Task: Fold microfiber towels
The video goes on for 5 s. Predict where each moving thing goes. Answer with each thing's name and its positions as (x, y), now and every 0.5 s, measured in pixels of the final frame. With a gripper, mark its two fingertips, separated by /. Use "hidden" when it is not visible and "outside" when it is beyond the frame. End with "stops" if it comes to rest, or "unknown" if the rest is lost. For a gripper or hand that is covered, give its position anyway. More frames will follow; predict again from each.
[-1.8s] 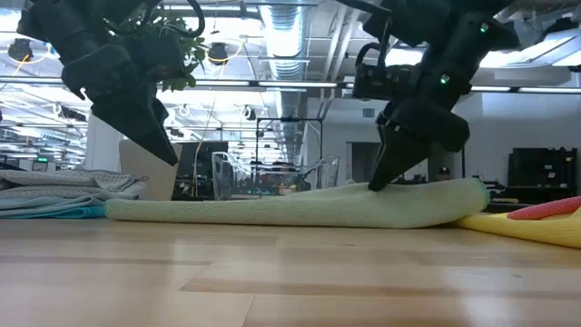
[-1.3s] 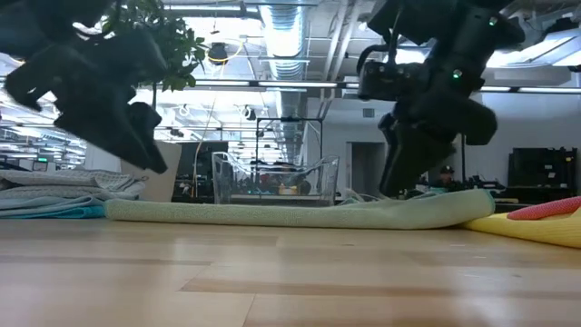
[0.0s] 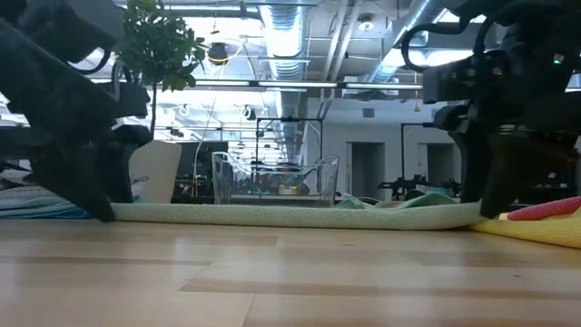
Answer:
light green microfiber towel: (302, 214) (307, 214) (309, 177) (310, 136) (309, 147) (308, 161) (318, 202) (312, 222) (299, 221) (285, 220) (272, 220)
robot's left gripper: (129, 213)/(110, 222) (131, 218)/(122, 224) (143, 165)/(143, 165) (169, 93)/(169, 93) (185, 99)/(185, 99) (135, 149)/(135, 149) (108, 137)/(108, 137) (59, 215)/(59, 215) (67, 195)/(34, 207) (143, 149)/(120, 156) (172, 139)/(161, 143)
robot's right gripper: (487, 217)/(466, 207) (485, 213)/(481, 211) (474, 129)/(474, 129) (450, 66)/(450, 66) (417, 76)/(417, 76) (460, 100)/(460, 100) (531, 124)/(531, 124) outside outside outside (422, 65)/(421, 66)

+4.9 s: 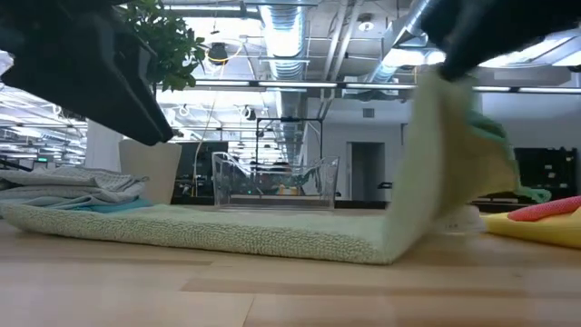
robot's left gripper: (171, 139)/(160, 143) (171, 140)/(160, 144) (169, 141)/(157, 146) (170, 140)/(159, 144) (173, 138)/(163, 142) (175, 137)/(165, 142) (172, 144)/(161, 149) (168, 174)/(167, 175) (183, 186)/(183, 186) (187, 179)/(187, 179) (233, 122)/(233, 122)
robot's right gripper: (447, 75)/(446, 75) (345, 106)/(345, 106) (316, 101)/(316, 102) (301, 96)/(300, 96) (294, 140)/(293, 140) (281, 169)/(278, 169) (283, 102)/(279, 103) (280, 108)/(276, 109) (270, 118)/(260, 120) (275, 108)/(251, 118) (519, 200)/(454, 185)

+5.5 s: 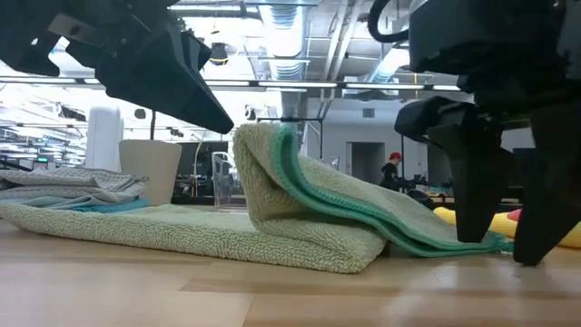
light green microfiber towel: (263, 218) (251, 218) (238, 219) (225, 219) (225, 219) (225, 219) (222, 222) (216, 226) (214, 227) (213, 229) (214, 232)
robot's left gripper: (229, 131)/(229, 131) (224, 137)/(224, 137) (223, 139)/(223, 139) (220, 142)/(220, 142) (229, 126)/(229, 126) (262, 116)/(262, 116) (257, 143)/(257, 143) (244, 155)/(244, 155) (214, 186)/(214, 186) (174, 219)/(174, 219) (180, 247)/(180, 247)
robot's right gripper: (515, 265)/(460, 247) (458, 249)/(457, 249) (376, 184)/(374, 184) (319, 174)/(315, 172) (287, 140)/(283, 137) (385, 119)/(367, 121) (335, 150)/(326, 149) (275, 135)/(274, 132) (298, 153)/(296, 149) (309, 189)/(308, 184) (276, 132)/(277, 135)

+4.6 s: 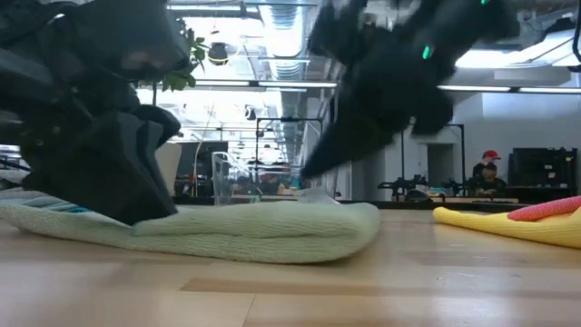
light green microfiber towel: (212, 230) (214, 232) (216, 234) (216, 234) (217, 234) (223, 233) (229, 230) (233, 225) (236, 222) (236, 222) (248, 213)
robot's left gripper: (174, 244)/(174, 244) (182, 246)/(182, 246) (187, 206)/(187, 206) (79, 176)/(77, 177) (34, 196)/(9, 204) (25, 233)/(6, 240) (48, 217)/(47, 217) (58, 210)/(57, 211) (111, 146)/(111, 146) (119, 147)/(119, 147) (132, 130)/(131, 130)
robot's right gripper: (306, 178)/(305, 175) (276, 174)/(278, 173) (300, 259)/(299, 245) (301, 260)/(300, 246) (301, 261)/(299, 246) (299, 262)/(298, 247) (227, 136)/(234, 139) (205, 239)/(216, 232) (182, 149)/(195, 151) (166, 183)/(181, 184) (163, 207)/(178, 203)

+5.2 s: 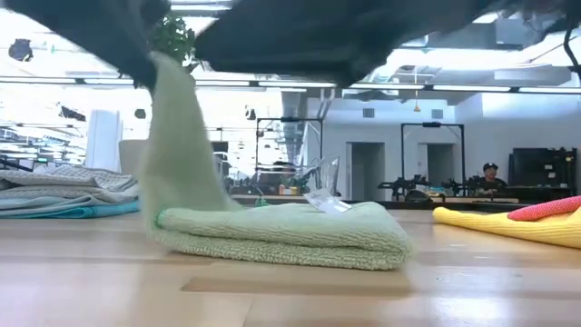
light green microfiber towel: (253, 209) (260, 207) (274, 209) (282, 212) (288, 218) (290, 227) (291, 225) (292, 219) stops
robot's left gripper: (159, 88)/(159, 88) (208, 73)/(207, 73) (264, 92)/(264, 92) (284, 111)/(283, 110) (291, 144)/(291, 143) (298, 197)/(298, 197) (306, 196)/(304, 196) (326, 103)/(318, 93) (152, 151)/(136, 162) (156, 226)/(144, 243) (223, 224)/(219, 233)
robot's right gripper: (190, 58)/(204, 69) (310, 222)/(314, 214) (306, 227)/(310, 219) (305, 229)/(309, 220) (300, 228)/(305, 220) (300, 231)/(305, 223) (300, 231)/(304, 223) (299, 231)/(304, 223) (299, 231)/(304, 223) (297, 232)/(302, 224) (297, 237)/(302, 229)

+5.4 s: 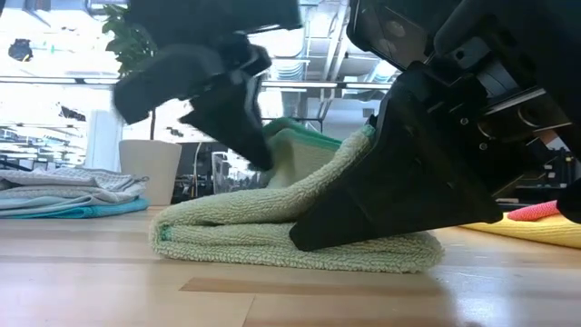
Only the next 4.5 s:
light green microfiber towel: (296, 218) (300, 220) (309, 220) (321, 220) (323, 223) (322, 226) (321, 227) (322, 227) (324, 228) (323, 235)
robot's left gripper: (270, 167)/(269, 169) (320, 168)/(320, 169) (346, 149)/(347, 150) (360, 144)/(360, 145) (361, 144)/(362, 144) (361, 139)/(365, 141) (351, 121)/(358, 117) (325, 181)/(335, 180) (316, 148)/(324, 145) (280, 144)/(282, 144)
robot's right gripper: (297, 237)/(302, 229) (314, 208)/(316, 203) (450, 83)/(436, 96) (352, 1)/(351, 26) (347, 111)/(349, 124) (380, 146)/(380, 154) (402, 96)/(405, 99) (414, 210)/(420, 210) (390, 106)/(394, 116) (311, 230)/(321, 228)

